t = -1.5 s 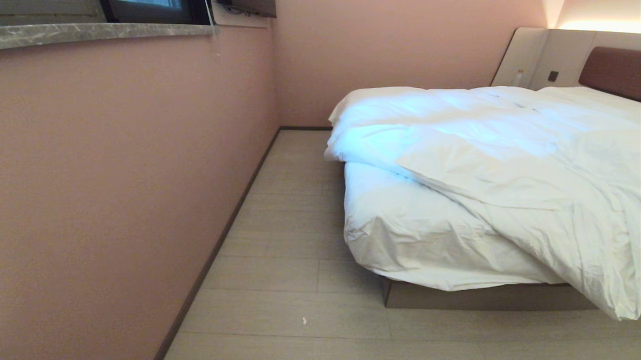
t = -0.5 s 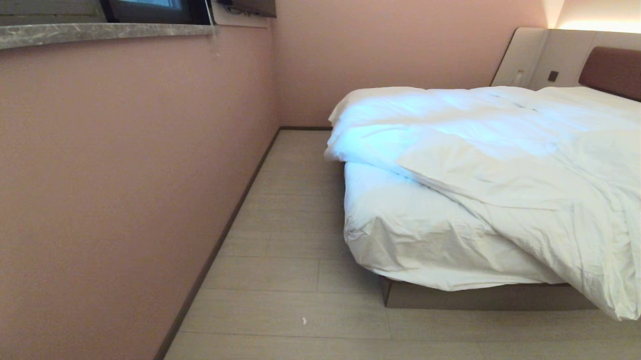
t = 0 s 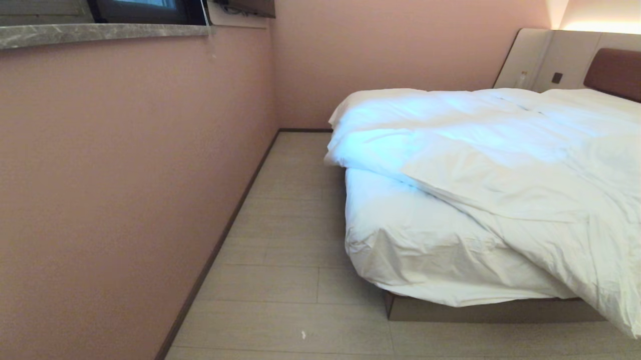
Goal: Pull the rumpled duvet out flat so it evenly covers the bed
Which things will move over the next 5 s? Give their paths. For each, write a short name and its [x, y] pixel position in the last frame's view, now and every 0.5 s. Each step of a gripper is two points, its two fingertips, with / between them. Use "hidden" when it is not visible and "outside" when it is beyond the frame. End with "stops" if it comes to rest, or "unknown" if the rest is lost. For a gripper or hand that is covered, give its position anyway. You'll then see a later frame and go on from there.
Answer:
white duvet: [517, 169] [515, 176] [513, 182] [513, 185] [512, 186] [505, 190] [497, 196] [488, 202] [481, 204] stops

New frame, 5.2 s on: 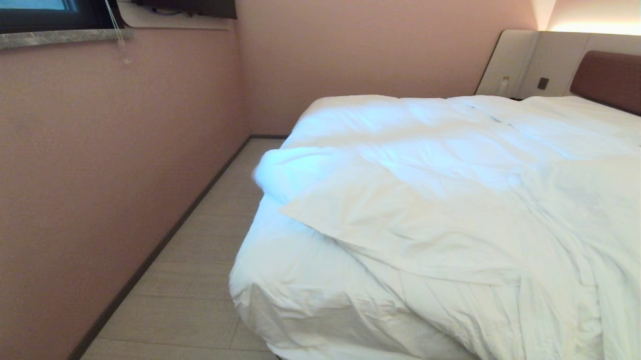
robot's left gripper: outside outside outside outside [155, 230]/[156, 229] [242, 180]/[243, 179] [266, 195]/[267, 194] [282, 209]/[284, 203] [278, 222]/[287, 199] [286, 223]/[298, 193] [306, 216]/[318, 182]

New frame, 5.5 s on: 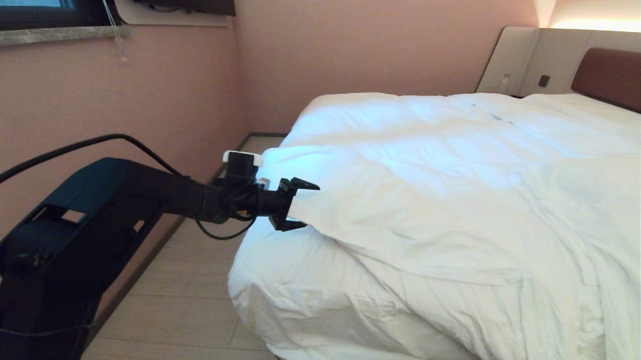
white duvet: [480, 205] [480, 205] [480, 205] [480, 205] [480, 205] [480, 205] [481, 205] [481, 205] [479, 205] [474, 207] [452, 215]
robot's left gripper: [306, 224]/[319, 189] [307, 222]/[321, 186] [310, 221]/[324, 186] [312, 227]/[328, 191] [318, 228]/[334, 191] [318, 227]/[333, 190] [322, 217]/[330, 199] [326, 209]/[326, 208] [317, 209]/[318, 207] [280, 205]/[281, 203] [198, 187]/[199, 185]

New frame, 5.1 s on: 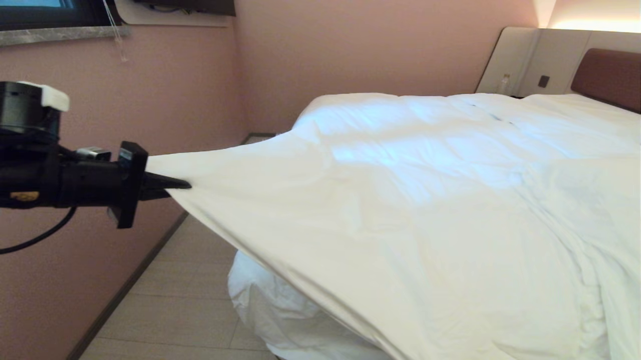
white duvet: [449, 216] [424, 225] [412, 238] [413, 241] [416, 243] [418, 244] [417, 244] [423, 242] [427, 240] [433, 238] [438, 236]
robot's left gripper: [186, 188]/[186, 186] [130, 222]/[130, 220] [120, 283]/[120, 280] [131, 322]/[131, 320] [150, 324]/[151, 322] [142, 351]/[143, 349] outside outside outside outside/[48, 314] [165, 239]/[195, 170]

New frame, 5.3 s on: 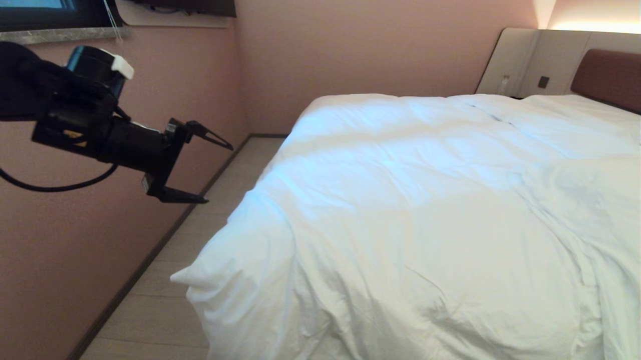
robot's left gripper: [206, 201]/[231, 149] [194, 232]/[212, 188] [188, 260]/[211, 217] [199, 264]/[222, 222] [201, 259]/[225, 216] [199, 256]/[224, 212] stops

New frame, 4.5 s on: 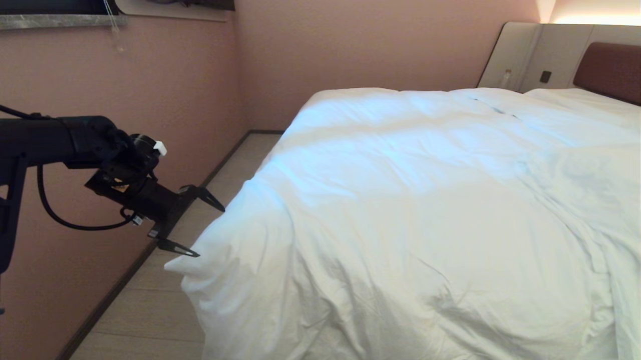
robot's left gripper: [198, 255]/[224, 211] [200, 254]/[225, 209] [211, 257]/[237, 217] [223, 260]/[247, 222] [226, 263]/[251, 225] [229, 265]/[252, 228] [231, 267]/[255, 231] [237, 264]/[253, 239] [243, 255]/[244, 254] [235, 266]/[236, 264] [230, 277]/[231, 276]

